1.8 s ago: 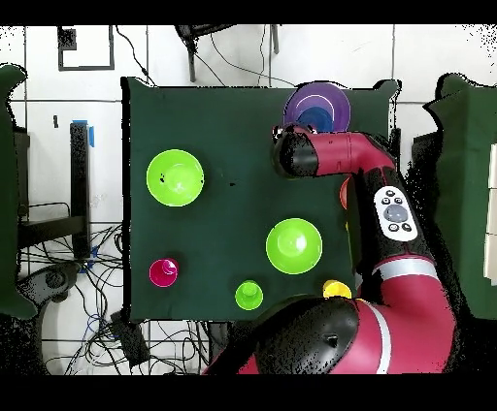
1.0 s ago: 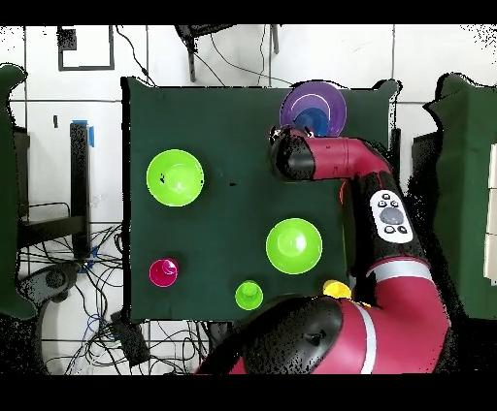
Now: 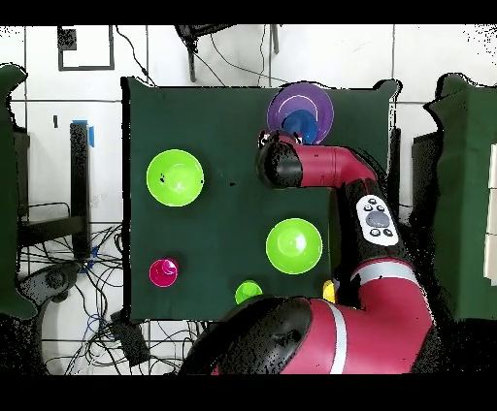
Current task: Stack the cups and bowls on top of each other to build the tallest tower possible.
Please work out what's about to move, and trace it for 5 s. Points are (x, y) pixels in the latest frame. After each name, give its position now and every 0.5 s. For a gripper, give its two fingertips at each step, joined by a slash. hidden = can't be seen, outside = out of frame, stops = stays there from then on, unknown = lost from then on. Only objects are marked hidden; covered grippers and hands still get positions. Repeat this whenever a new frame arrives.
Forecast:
small dark blue bowl: (299, 128) (295, 133) (291, 139) (285, 152) (279, 169) (277, 173) (277, 173) (276, 175) (262, 186) (247, 198) (253, 207)
purple bowl: (301, 116) (296, 119) (291, 125) (282, 140) (274, 157) (275, 161) (276, 161) (275, 158) (274, 154) (280, 155) (279, 155)
gripper: (281, 132)/(281, 132) (278, 134)/(278, 134) (272, 140)/(272, 140) (267, 150)/(267, 150) (260, 172)/(260, 172) (259, 176)/(259, 176) (259, 176)/(259, 176) (259, 176)/(259, 176) (243, 183)/(243, 183) (227, 193)/(227, 193) (230, 202)/(230, 202)

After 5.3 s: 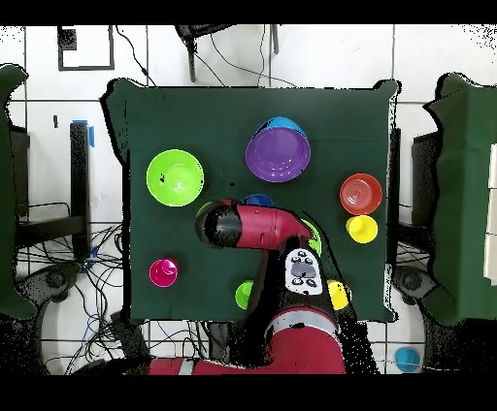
small dark blue bowl: (257, 212) (254, 215) (254, 214) (253, 214) hidden (240, 198) (240, 202) stops
gripper: (239, 208)/(240, 209) (236, 209)/(250, 212) (236, 209)/(251, 212) (237, 204)/(251, 207) (235, 181)/(250, 185) (231, 164)/(245, 169) (230, 160)/(245, 165) (239, 140)/(253, 144) (248, 135)/(262, 140) stops

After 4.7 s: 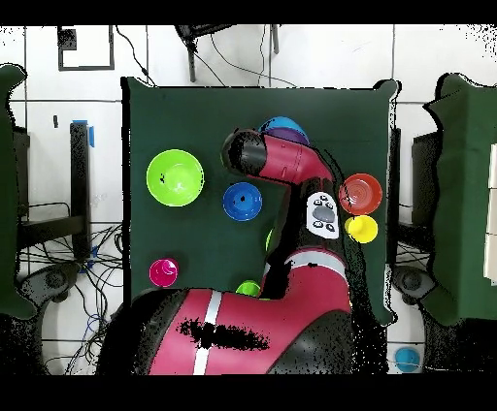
purple bowl: (279, 155) (279, 155) (279, 155) (280, 154) (280, 154) (281, 154) (283, 154) (290, 155) (298, 157) stops
gripper: (248, 137)/(262, 142) (249, 136)/(263, 141) (262, 131)/(275, 137) (270, 120)/(284, 127) (269, 120)/(283, 127) (269, 121)/(283, 127) (270, 121)/(284, 127) (286, 121)/(300, 128) (298, 124)/(311, 131) (302, 126)/(315, 135) (301, 125)/(313, 136)

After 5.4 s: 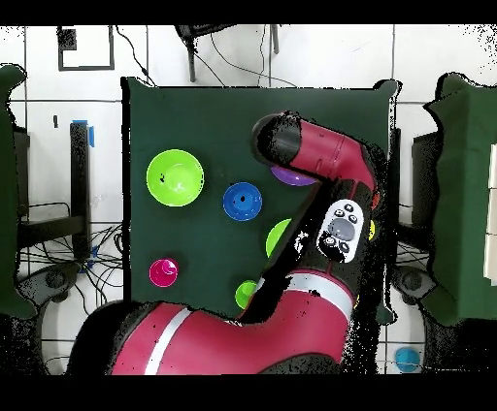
purple bowl: (300, 158) (298, 158) (298, 158) (298, 158) (300, 156) (301, 151) (302, 137) (302, 125) (302, 124) stops
gripper: (298, 124)/(310, 135) (295, 121)/(306, 133) (298, 126)/(306, 140) (305, 136)/(312, 150) (313, 132)/(319, 146) (312, 123)/(317, 138) (308, 111)/(313, 126) (306, 110)/(311, 125) (306, 108)/(311, 123) (306, 105)/(311, 119) (316, 112)/(320, 126)

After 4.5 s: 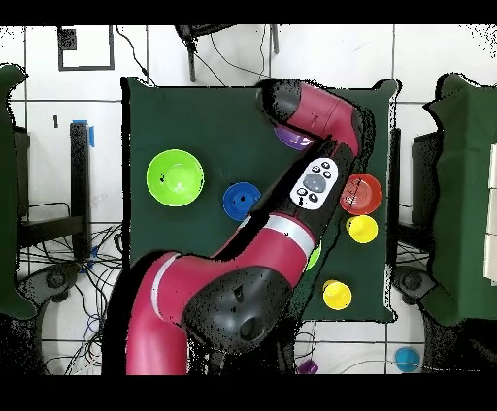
purple bowl: (303, 123) (304, 121) (304, 123) (309, 120) (310, 117) (309, 115) (308, 112) (300, 106) (294, 101) (290, 98) (289, 97)
gripper: (306, 105)/(311, 119) (316, 112)/(320, 126) (323, 111)/(326, 125) (324, 108)/(328, 122) (322, 105)/(326, 119) (322, 103)/(326, 117) (319, 99)/(324, 113) (312, 91)/(317, 105) (304, 84)/(310, 98) (298, 83)/(303, 97) (287, 86)/(292, 100)

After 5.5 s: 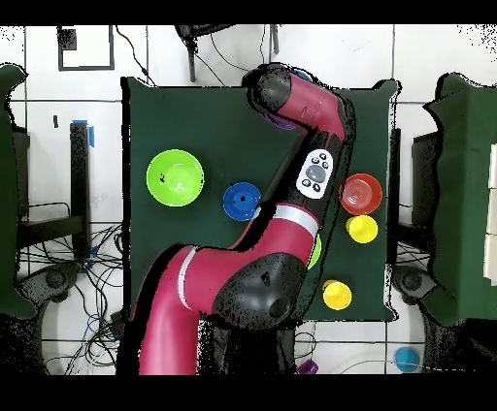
purple bowl: (285, 98) (284, 99) (284, 103) (283, 105) (281, 107) (276, 108) (271, 111) (266, 113) (263, 115) (262, 116) (260, 119)
gripper: (280, 87)/(285, 101) (279, 89)/(283, 103) (277, 94)/(281, 108) (274, 97)/(277, 112) (271, 99)/(274, 114) (269, 100)/(271, 115) (263, 104)/(266, 118) (257, 106)/(259, 121) (255, 108)/(257, 123) (253, 111)/(255, 126) (249, 116)/(251, 131)

